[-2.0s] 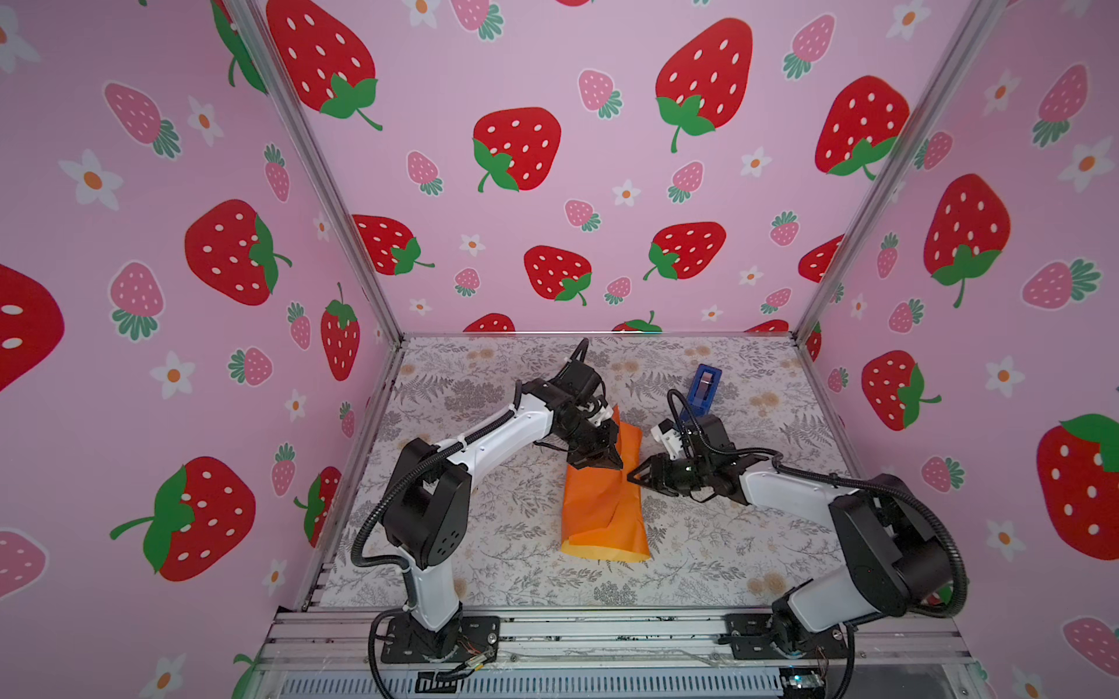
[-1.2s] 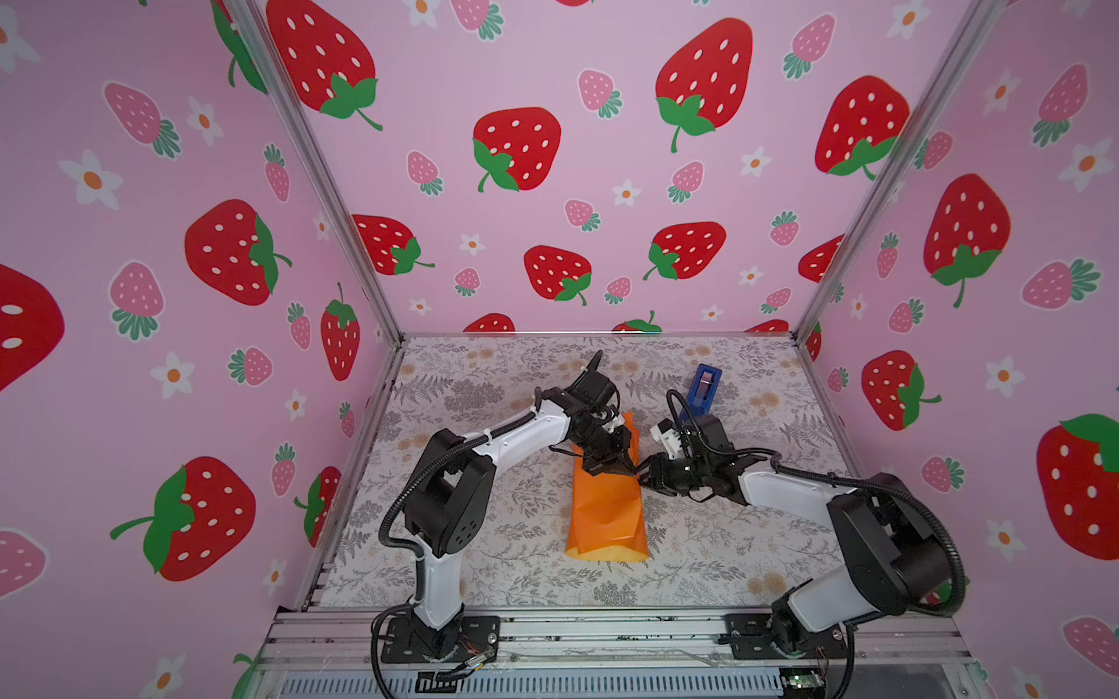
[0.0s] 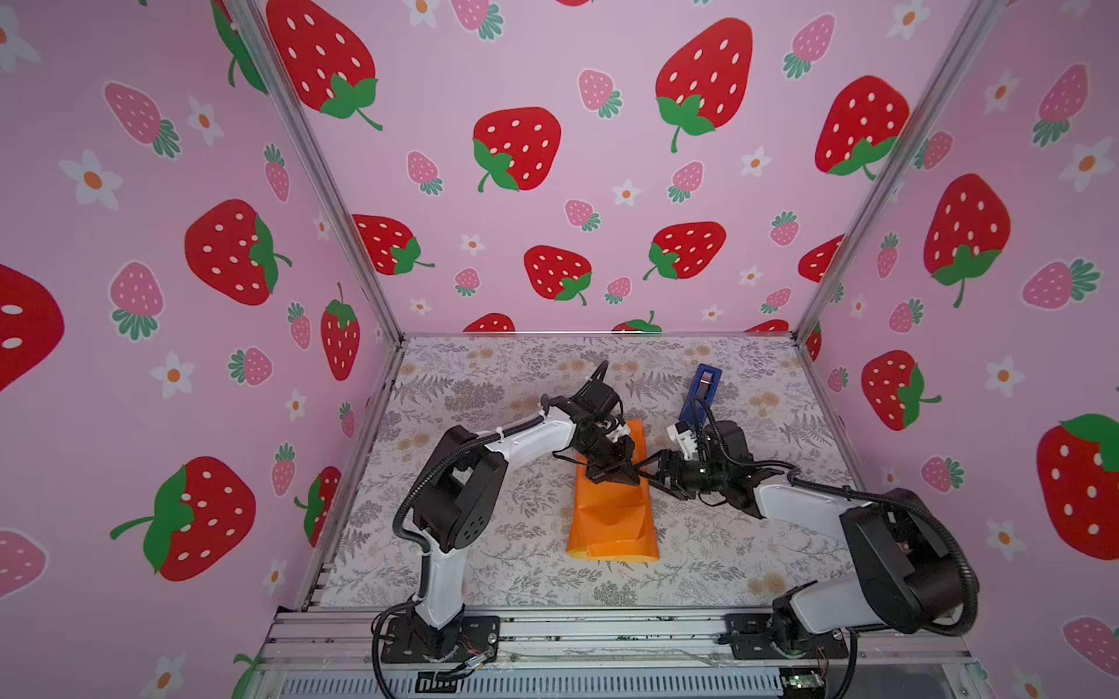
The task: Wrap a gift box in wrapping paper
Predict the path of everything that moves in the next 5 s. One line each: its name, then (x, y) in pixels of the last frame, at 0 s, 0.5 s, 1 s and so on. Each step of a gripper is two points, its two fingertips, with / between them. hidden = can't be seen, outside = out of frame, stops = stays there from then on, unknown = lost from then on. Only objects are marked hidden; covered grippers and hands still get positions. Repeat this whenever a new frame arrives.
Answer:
robot's left gripper: (638, 482)/(638, 482) (637, 479)/(637, 479) (635, 475)/(635, 475) (634, 474)/(634, 474) (633, 474)/(633, 474) (637, 479)/(637, 479) (637, 482)/(637, 482) (637, 479)/(637, 479) (639, 476)/(639, 476) (627, 465)/(640, 462) (571, 472)/(594, 466)
robot's right gripper: (634, 467)/(647, 481) (629, 461)/(637, 473) (627, 464)/(635, 475) (627, 464)/(633, 473) (627, 461)/(632, 470) (638, 450)/(645, 462) (629, 460)/(639, 474) (626, 454)/(634, 468) (625, 455)/(628, 459) stops

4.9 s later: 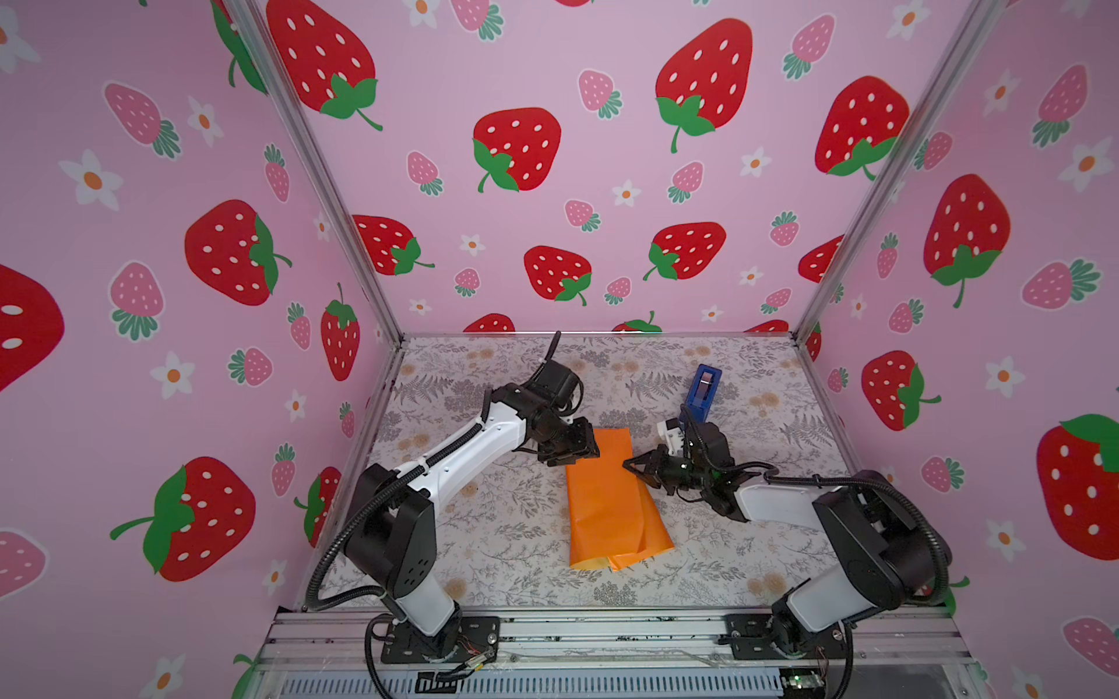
robot's left gripper: (578, 457)/(599, 451) (569, 485)/(592, 479) (572, 483)/(594, 478) (577, 483)/(599, 476) (565, 482)/(591, 475) (575, 472)/(602, 463) (574, 472)/(601, 462) (575, 469)/(602, 458) (575, 468)/(602, 457) (576, 468)/(598, 459) (579, 467)/(589, 463)
robot's right gripper: (624, 464)/(624, 464) (624, 464)/(625, 464) (656, 455)/(662, 460) (638, 492)/(643, 495) stops

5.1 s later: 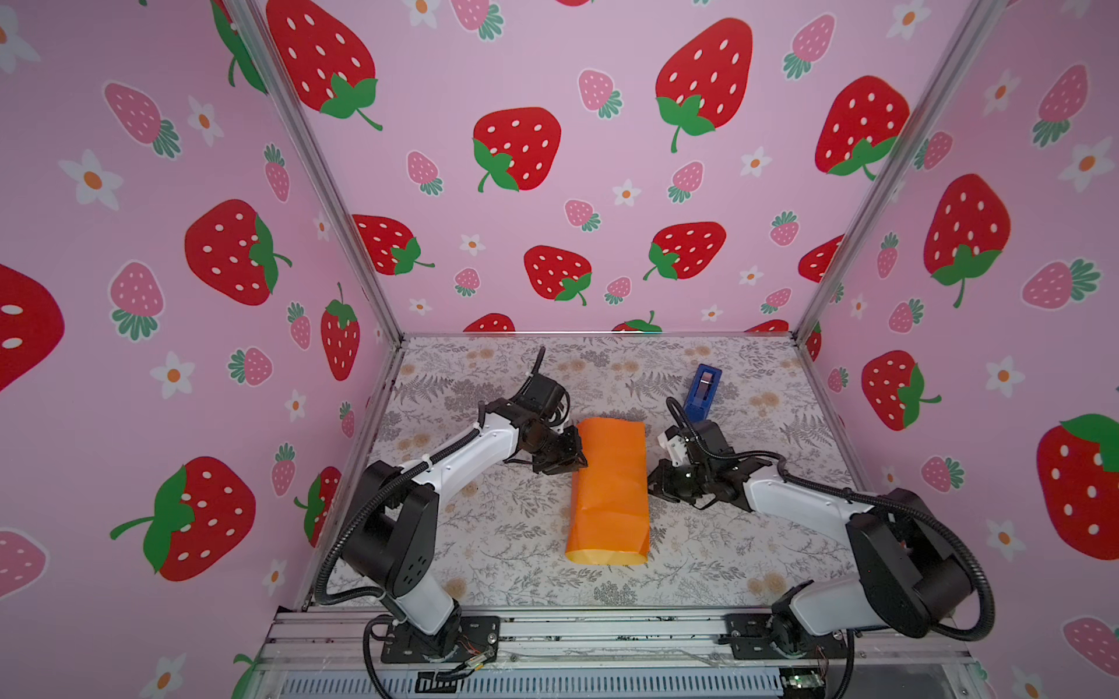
robot's left gripper: (580, 467)/(588, 463) (577, 476)/(583, 475) (572, 479)/(586, 482) (581, 482)/(592, 486) (597, 484)/(607, 483) (616, 484)/(624, 483) (617, 484)/(624, 483) (617, 484)/(624, 483) (617, 484)/(624, 483) (570, 453)/(594, 450) (553, 485)/(574, 479)

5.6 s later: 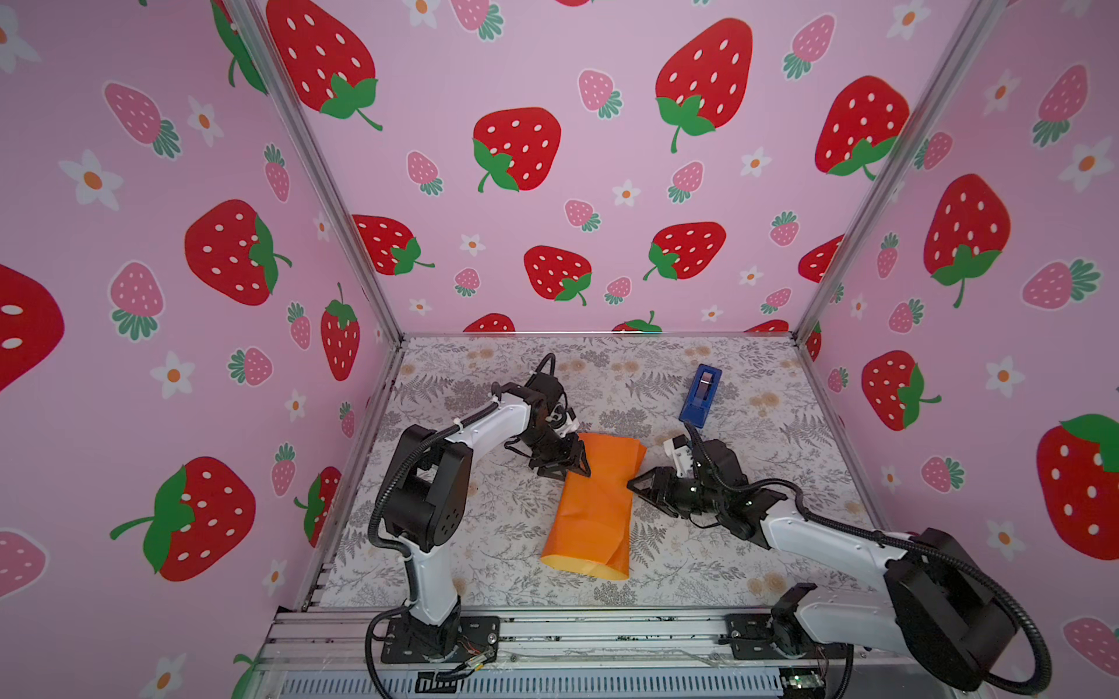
robot's left gripper: (570, 477)/(589, 474) (572, 476)/(591, 474) (565, 470)/(588, 471) (591, 465)/(620, 477) (598, 491)/(605, 494) stops
robot's right gripper: (629, 483)/(639, 494) (620, 488)/(628, 495) (622, 490)/(623, 491) (621, 490)/(621, 491) (620, 490)/(621, 491) (630, 478)/(637, 484) (616, 469)/(620, 472) (632, 448)/(634, 450) (695, 385)/(704, 394) (702, 393)/(707, 404) (695, 396)/(696, 400)

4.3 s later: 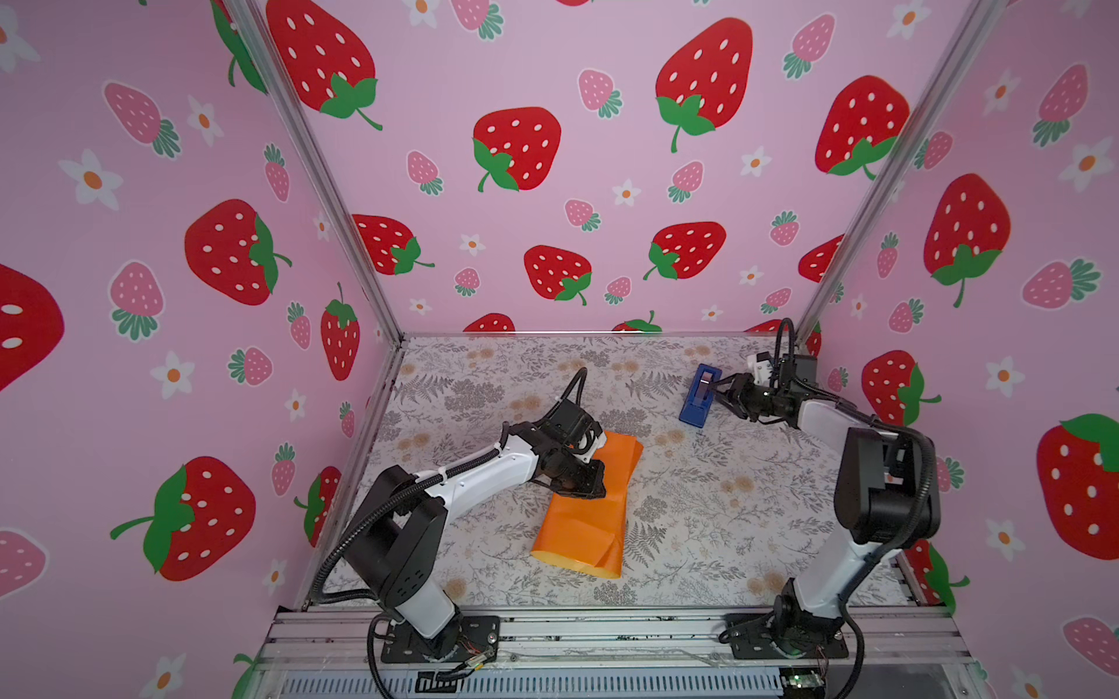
robot's right gripper: (708, 386)/(714, 397) (697, 397)/(699, 404) (694, 396)/(694, 396) (698, 393)/(698, 393) (686, 425)/(686, 425) (695, 437)/(695, 437) (678, 444)/(678, 444) (630, 482)/(630, 482) (617, 494)/(617, 494) stops

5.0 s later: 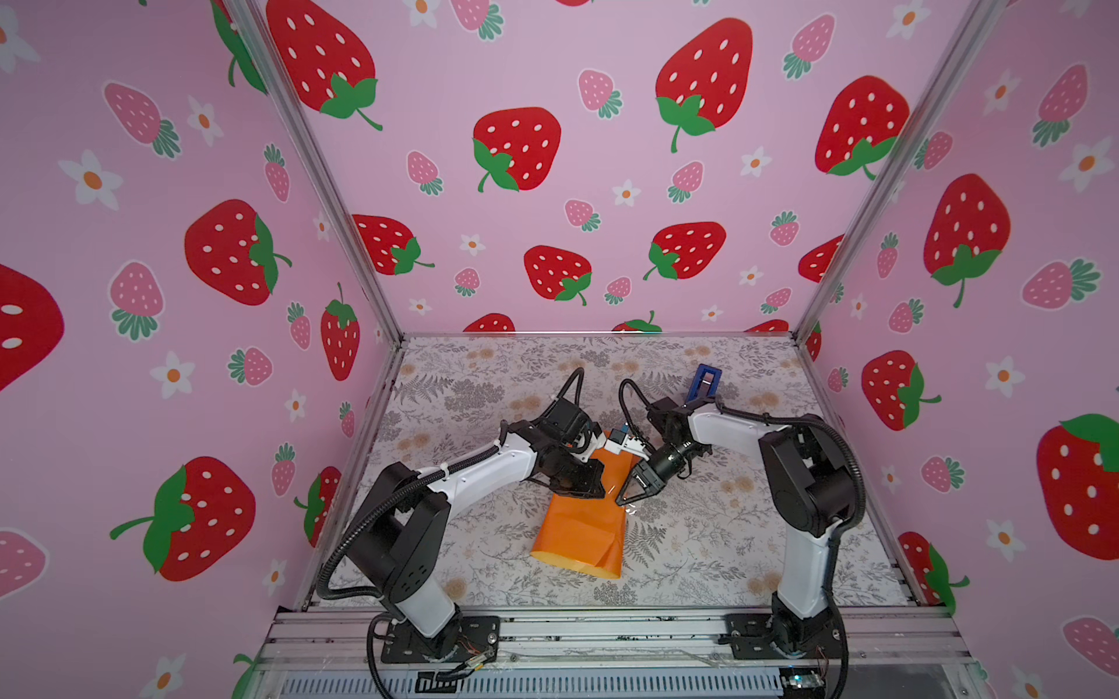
robot's right gripper: (618, 502)/(618, 502) (619, 501)/(619, 501) (618, 501)/(618, 501) (617, 499)/(617, 499) (624, 493)/(631, 490) (646, 484)/(660, 485) (631, 497)/(639, 500) (623, 507)/(626, 509) (627, 514)/(627, 514) (629, 516)/(629, 516) (630, 522)/(633, 524)

